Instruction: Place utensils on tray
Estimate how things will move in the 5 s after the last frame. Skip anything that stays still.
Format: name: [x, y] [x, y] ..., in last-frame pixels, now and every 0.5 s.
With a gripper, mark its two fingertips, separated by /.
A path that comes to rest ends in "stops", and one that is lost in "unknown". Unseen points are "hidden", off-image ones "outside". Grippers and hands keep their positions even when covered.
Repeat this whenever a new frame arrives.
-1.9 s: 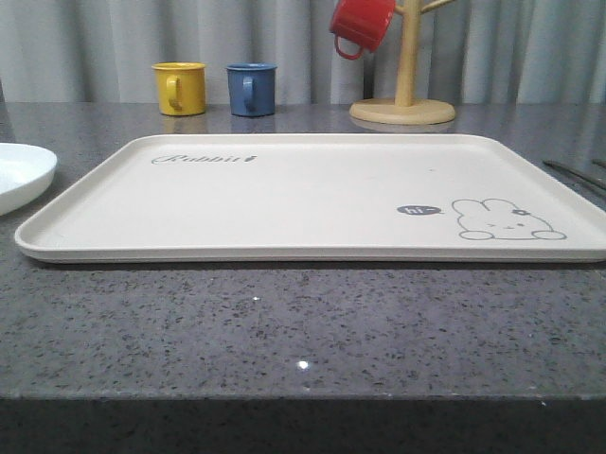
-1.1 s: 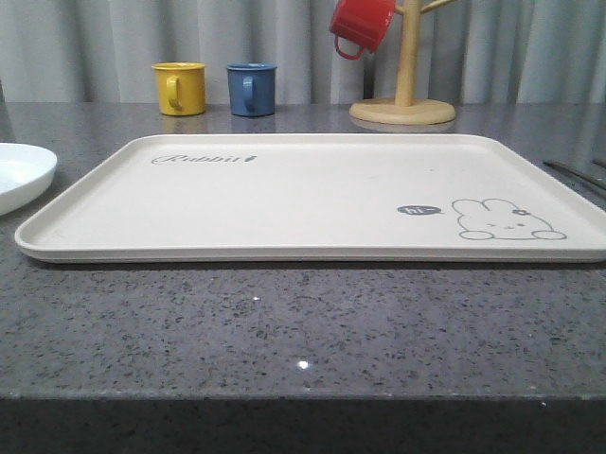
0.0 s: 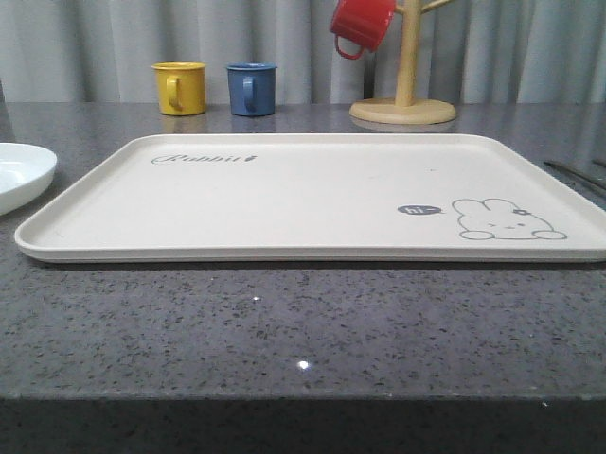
white plate: [21, 176] [21, 176] [21, 176] [21, 176] [21, 176] [25, 163] [54, 86] [176, 83] [214, 148] [221, 187] [223, 194]
robot's left gripper: outside outside outside outside outside outside outside [96, 44]/[97, 43] [132, 89]/[134, 88] [143, 154]/[148, 153] [138, 100]/[158, 93]

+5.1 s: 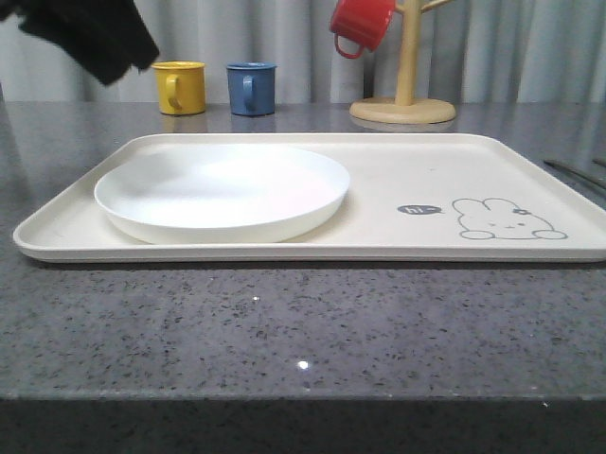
metal fork: [580, 175] [580, 175] [580, 175] [580, 175] [580, 175] [580, 167] [580, 156] [545, 106] [450, 156] [421, 198] [422, 199]
robot's left gripper: [134, 59]/[154, 52] outside outside outside stops
robot's right gripper: outside outside outside outside outside outside outside [563, 87]/[573, 86] [436, 155]/[447, 155] [415, 185]/[428, 186] [414, 151]/[451, 153]

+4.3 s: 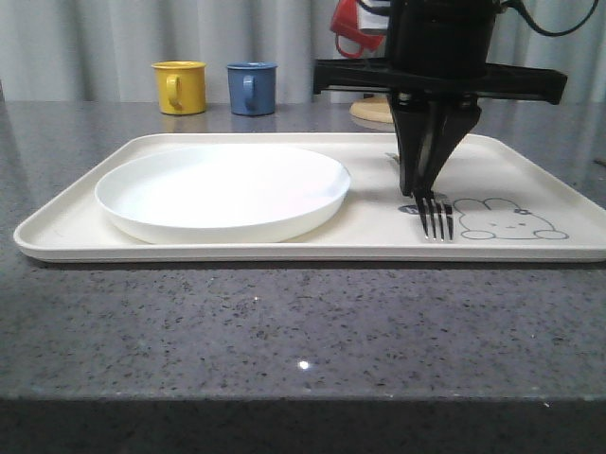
metal chopsticks: [600, 164] [600, 164] [600, 164] [600, 164] [600, 164] [600, 164] [600, 164] [580, 148] [542, 138] [498, 184] [481, 201]
robot's right gripper: [418, 178]/[428, 178] [399, 184]/[433, 187] [518, 30]/[562, 24] outside outside outside outside outside [529, 115]/[548, 118] [478, 181]/[498, 184] [471, 185]/[508, 190]

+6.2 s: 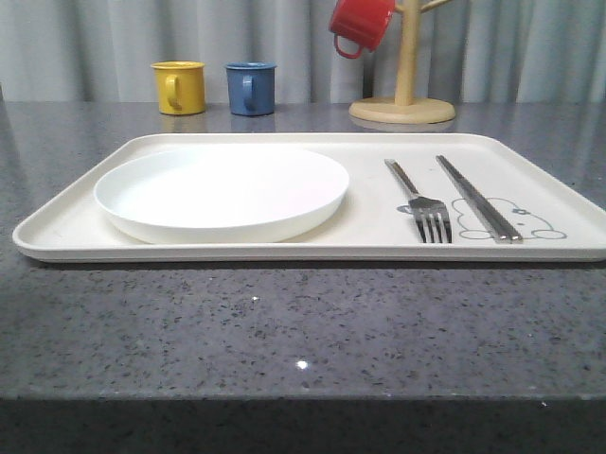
robot's right gripper: outside outside outside outside [558, 124]/[568, 125] [527, 178]/[537, 179] [521, 182]/[560, 186] outside outside outside outside

